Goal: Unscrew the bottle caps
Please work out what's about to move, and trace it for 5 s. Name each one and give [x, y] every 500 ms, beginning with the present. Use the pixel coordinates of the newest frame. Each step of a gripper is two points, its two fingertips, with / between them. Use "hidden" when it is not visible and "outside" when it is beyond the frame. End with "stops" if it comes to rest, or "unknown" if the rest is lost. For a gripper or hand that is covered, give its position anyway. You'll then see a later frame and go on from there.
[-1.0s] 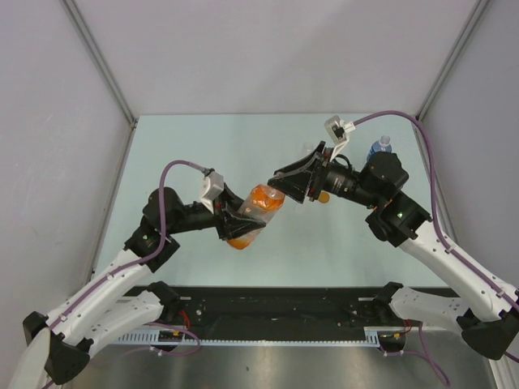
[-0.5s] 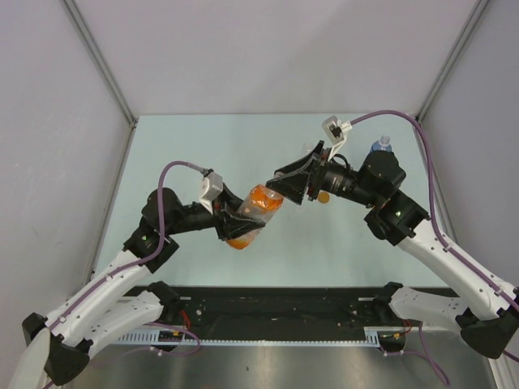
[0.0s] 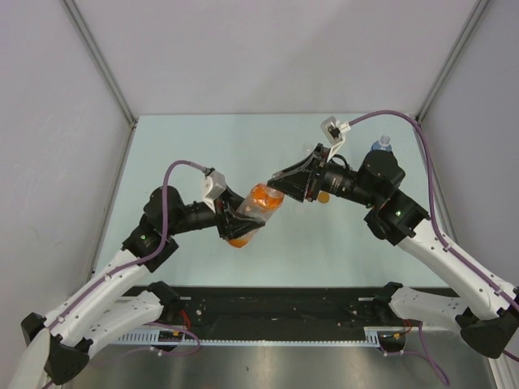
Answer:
orange drink bottle: [255, 214] [265, 192] [263, 171] [262, 169] stops
robot's left gripper: [260, 207]/[264, 221] [233, 188]/[254, 207] [177, 188]/[208, 193] [173, 200]/[203, 203] [173, 204]/[202, 206] [175, 206]/[204, 208] [176, 206]/[205, 209] [179, 206]/[207, 208] stops
robot's right gripper: [269, 181]/[272, 176] [280, 163]/[285, 160] [265, 149]/[273, 146] [254, 144]/[262, 142] [257, 147]/[265, 145] [256, 149]/[264, 148] [255, 150]/[265, 148] [252, 152]/[270, 149] [253, 152]/[269, 149] [250, 155]/[267, 151] [250, 155]/[267, 151]

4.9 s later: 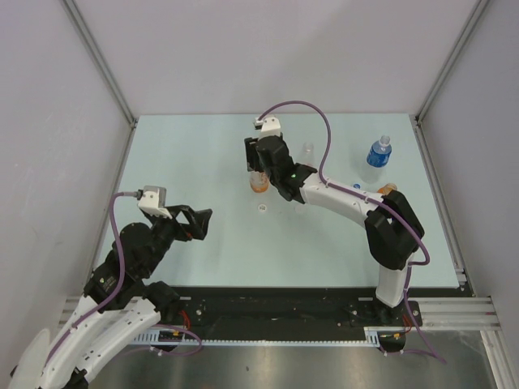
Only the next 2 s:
robot's left gripper: [182, 206]/[210, 209] [182, 206]/[211, 209] [182, 206]/[211, 209] [188, 207]/[216, 209] [199, 203]/[228, 201]
robot's right gripper: [250, 155]/[267, 151] [249, 157]/[266, 153] [249, 160]/[267, 156] [288, 166]/[310, 161] [344, 204]/[365, 205]

